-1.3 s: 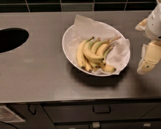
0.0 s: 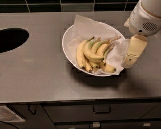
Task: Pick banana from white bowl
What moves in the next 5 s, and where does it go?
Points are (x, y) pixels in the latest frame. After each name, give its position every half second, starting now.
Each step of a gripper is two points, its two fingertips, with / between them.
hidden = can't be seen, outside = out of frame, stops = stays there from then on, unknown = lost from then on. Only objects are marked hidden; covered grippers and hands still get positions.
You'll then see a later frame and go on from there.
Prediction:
robot gripper with cream fingers: (125, 67)/(125, 25) (118, 66)/(121, 26) (110, 66)/(117, 27) (103, 67)/(110, 29) (96, 69)/(101, 31) (94, 69)/(100, 33) (91, 71)/(98, 36) (88, 68)/(95, 39) (86, 66)/(93, 42) (86, 63)/(92, 44) (89, 61)/(93, 49)

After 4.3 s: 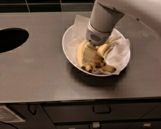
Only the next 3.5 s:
yellow banana with green neck: (92, 51) (92, 51) (92, 51) (92, 51) (93, 50) (92, 46) (92, 42) (92, 40)
robot gripper with cream fingers: (85, 64)/(92, 43) (88, 62)/(93, 47) (89, 62)/(93, 50) (89, 62)/(93, 52) (90, 61)/(93, 51) (93, 58)/(96, 47) (97, 54)/(99, 43) (99, 52)/(100, 40)

